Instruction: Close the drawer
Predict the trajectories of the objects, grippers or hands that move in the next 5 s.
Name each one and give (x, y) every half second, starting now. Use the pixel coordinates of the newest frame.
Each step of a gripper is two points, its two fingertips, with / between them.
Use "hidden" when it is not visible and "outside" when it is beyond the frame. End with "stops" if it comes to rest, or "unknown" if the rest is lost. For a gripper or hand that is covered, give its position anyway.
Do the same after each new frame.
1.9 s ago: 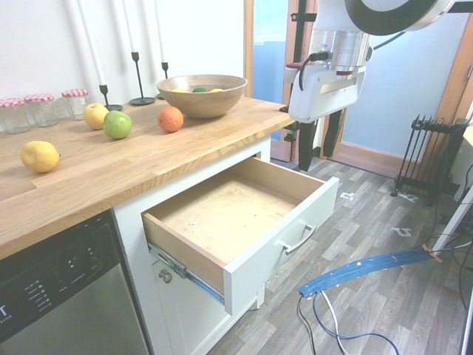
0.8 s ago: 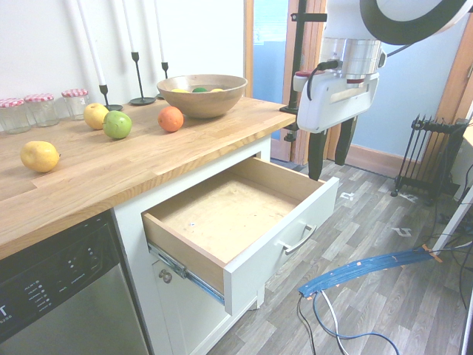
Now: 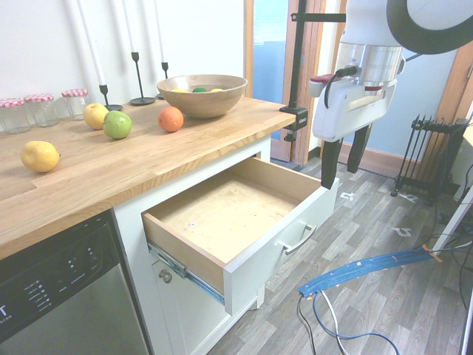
robot gripper: (326, 189)/(352, 172) (324, 208)/(349, 192) (321, 228)/(346, 212) (319, 248)/(343, 231) (323, 261)/(346, 244) (323, 261)/(342, 242) (312, 251)/(330, 232) (304, 256)/(322, 237) (303, 256)/(317, 241) (305, 253)/(315, 245) (307, 250)/(312, 246)

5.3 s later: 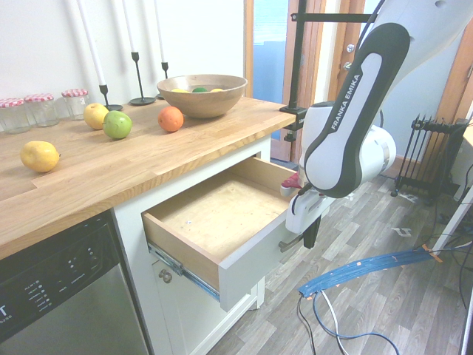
white wooden drawer: (234, 221) (226, 217) (217, 212) (208, 207) (200, 202) (192, 197) (183, 192) stops
robot gripper: (307, 248)/(311, 246) (301, 239)/(305, 237) (293, 229)/(297, 227) (284, 223)/(288, 221) (275, 217)/(279, 215) (266, 212)/(269, 211) (256, 208)/(259, 206) (254, 206)/(261, 202) (251, 208)/(264, 200) (249, 211)/(268, 199) (264, 219)/(285, 204)

